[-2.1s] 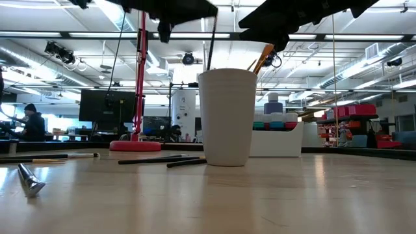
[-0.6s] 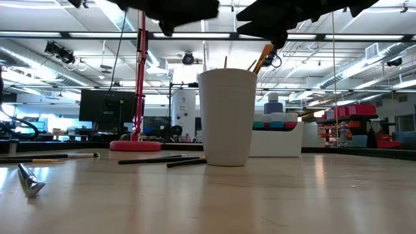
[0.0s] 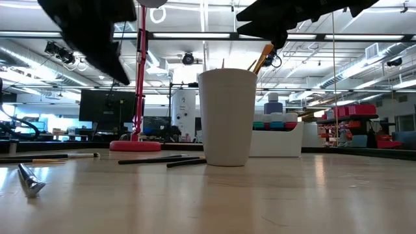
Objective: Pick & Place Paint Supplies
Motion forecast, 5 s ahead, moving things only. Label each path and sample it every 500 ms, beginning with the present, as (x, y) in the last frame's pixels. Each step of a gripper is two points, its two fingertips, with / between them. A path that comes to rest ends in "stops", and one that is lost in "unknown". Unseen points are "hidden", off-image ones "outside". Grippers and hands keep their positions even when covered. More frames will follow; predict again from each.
black paintbrush with silver ferrule: (49, 157) (49, 157) (52, 157) (54, 157) (54, 157) (65, 145) (122, 84) (179, 23) (213, 1) (250, 29) hidden
robot's left gripper: (130, 82)/(128, 78) (103, 127)/(106, 126) (94, 152)/(96, 152) (109, 144)/(109, 143) (104, 151)/(104, 150) (102, 167)/(102, 167) (130, 128)/(130, 128) (205, 2)/(205, 2) outside outside (258, 39)/(260, 38)
robot's right gripper: (237, 18)/(237, 31) (237, 18)/(237, 30) (237, 17)/(237, 30) (237, 17)/(237, 30) (237, 17)/(237, 30) (237, 17)/(237, 30) (236, 16)/(237, 29) (237, 17)/(237, 30) (237, 19)/(237, 32) (244, 49)/(248, 56) (247, 54)/(250, 60)

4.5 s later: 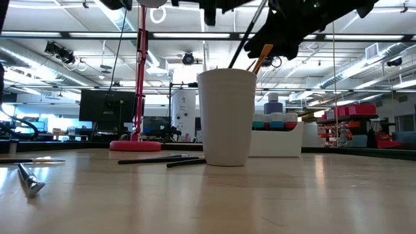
robot's left gripper: outside (258, 39)/(260, 38) (245, 18)/(247, 15) outside (141, 65)/(140, 64) (126, 116)/(126, 114) (138, 116)/(137, 115) (137, 118)/(136, 114) (92, 153)/(87, 149) (64, 164)/(58, 159) (52, 169)/(43, 166)
robot's right gripper: (244, 49)/(248, 56) (247, 54)/(250, 60) (246, 53)/(250, 59) (246, 51)/(249, 58) (244, 48)/(248, 55) (243, 46)/(247, 54) (243, 45)/(246, 53) (242, 45)/(246, 52) (240, 39)/(243, 46) (234, 19)/(238, 28) (232, 9)/(236, 18)

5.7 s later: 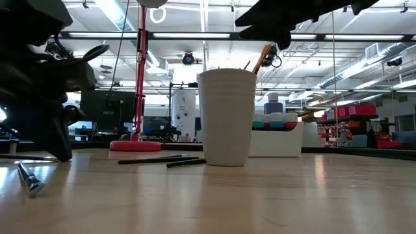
black paintbrush with gold ferrule: (23, 158) (33, 158) (37, 159) (42, 159) (50, 159) (57, 159) (55, 160) stops
robot's left gripper: (64, 165)/(64, 165) (98, 145)/(98, 145) (120, 122)/(119, 121) (101, 156)/(94, 156) (107, 151)/(98, 150) (81, 158)/(67, 156) (76, 160)/(57, 162) (73, 155)/(54, 157) (70, 158)/(58, 160) (121, 99)/(111, 98) (118, 104)/(85, 94)

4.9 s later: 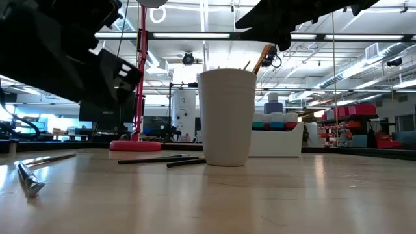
paintbrush with wide silver ferrule: (29, 178) (29, 178) (17, 183) (109, 95) hidden (224, 14) hidden hidden hidden hidden hidden
robot's left gripper: (115, 102)/(85, 93) (71, 171)/(8, 167) (29, 214)/outside (127, 97)/(126, 97) outside outside (270, 26)/(271, 25) (263, 28)/(268, 26) (223, 5)/(229, 5) outside outside
robot's right gripper: (235, 26)/(239, 37) (236, 29)/(240, 40) (237, 31)/(241, 40) (237, 30)/(241, 40) (236, 29)/(240, 39) (236, 28)/(240, 38) (237, 32)/(241, 42) (237, 33)/(241, 42) (239, 38)/(243, 48) (238, 33)/(242, 44) (237, 32)/(241, 42)

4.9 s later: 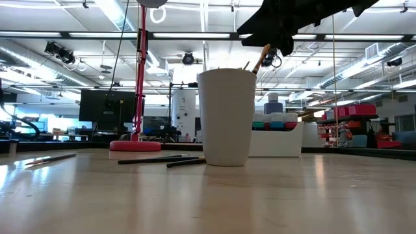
black paintbrush with gold ferrule: (52, 161) (52, 161) (52, 161) (56, 160) (60, 160) (70, 160) (100, 162) (130, 165) (143, 166) (149, 166) (172, 169)
robot's left gripper: outside outside (131, 74)/(126, 72) (63, 134)/(53, 135) (62, 163)/(50, 165) (62, 165)/(57, 166) (95, 183)/(93, 183) (135, 179)/(134, 179) (153, 164)/(152, 165) (156, 162)/(155, 162) (168, 162)/(167, 162)
robot's right gripper: (237, 33)/(242, 43) (236, 29)/(240, 40) (236, 30)/(241, 41) (236, 30)/(241, 41) (236, 30)/(241, 41) (236, 30)/(241, 41) (236, 31)/(240, 42) outside/(237, 4) (263, 41)/(253, 52) (244, 123)/(239, 128) (259, 155)/(253, 155)

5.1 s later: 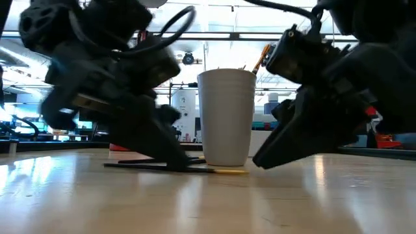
thin black paintbrush: (223, 114) (238, 115) stops
black paintbrush with gold ferrule: (176, 169) (216, 172) (222, 172) (226, 172) (228, 172) (229, 172) (224, 170) (228, 170) (228, 170) (226, 170) (224, 170)
white cup: (227, 116) (244, 116) (247, 116) stops
robot's left gripper: (183, 167)/(183, 167) (220, 190)/(219, 191) (220, 190)/(220, 190) (228, 183)/(228, 183) (229, 181)/(229, 181) (230, 181)/(230, 181) (233, 171)/(233, 172) (232, 168)/(232, 169) (233, 167)/(233, 167) (234, 165)/(235, 164) (208, 119)/(209, 116)
robot's right gripper: (261, 164)/(255, 162) (274, 177)/(267, 174) (304, 149)/(289, 150) (309, 166)/(297, 162) (306, 179)/(295, 173) (309, 186)/(308, 185) (319, 151)/(319, 151) (284, 142)/(278, 142) (263, 181)/(263, 177) (266, 190)/(266, 189) (269, 168)/(269, 168)

